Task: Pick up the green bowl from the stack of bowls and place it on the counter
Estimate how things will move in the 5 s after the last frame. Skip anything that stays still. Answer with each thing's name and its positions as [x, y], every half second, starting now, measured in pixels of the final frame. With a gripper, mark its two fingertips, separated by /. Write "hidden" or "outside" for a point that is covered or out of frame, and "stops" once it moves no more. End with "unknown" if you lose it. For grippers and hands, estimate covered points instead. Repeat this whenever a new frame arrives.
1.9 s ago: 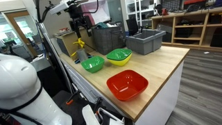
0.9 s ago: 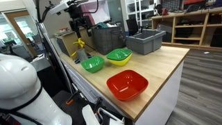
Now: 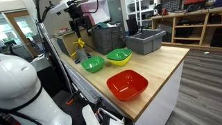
gripper: [90, 36]/[81, 38] [90, 36]/[81, 38] [90, 36]/[81, 38] [97, 34]/[86, 35] [108, 37]/[98, 38] [113, 43]/[104, 43] [116, 44]/[107, 44] [114, 47]/[106, 47] [111, 53]/[103, 52] [111, 55]/[103, 54] [110, 56]/[106, 56]

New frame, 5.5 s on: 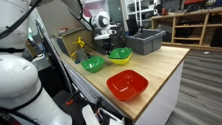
green plastic bowl: [120, 55] [120, 54] [121, 47] [122, 49] [122, 51] [122, 52] [122, 52] [122, 52] [122, 52] [122, 52] [120, 48]
gripper: [109, 55]/[109, 55] [109, 54]/[109, 54] [110, 45]/[109, 45] [112, 40]/[112, 40] [116, 37]/[112, 39] [128, 35]/[120, 38] [133, 40]/[126, 42] [130, 46]/[124, 47] [130, 51]/[125, 51] [129, 54]/[126, 54] [126, 50]/[126, 50]

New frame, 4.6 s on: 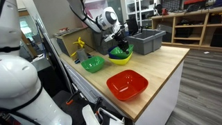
green plastic bowl: [122, 52] [120, 48] [117, 44] [121, 37] [127, 31] [133, 33] [137, 40] [146, 48] [151, 53] [152, 56] [150, 57]
gripper: [128, 54]/[126, 54] [126, 49]/[125, 49] [121, 40]/[121, 40] [121, 29]/[121, 29] [131, 25]/[130, 25] [136, 28]/[136, 28] [140, 35]/[139, 35] [149, 44]/[149, 44] [156, 52]/[155, 52] [155, 58]/[155, 58] [154, 60]/[154, 59]

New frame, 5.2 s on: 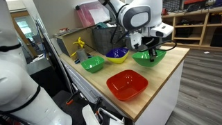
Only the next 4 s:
green plastic bowl: [149, 58] [148, 63] stops
gripper: [153, 61]/[152, 61] [152, 67]/[152, 67] [154, 68]/[151, 63] [142, 52]/[135, 47] [131, 46]/[124, 43] [126, 46]/[119, 43] [121, 40]/[114, 40] [116, 33]/[108, 33] [108, 28]/[100, 29]

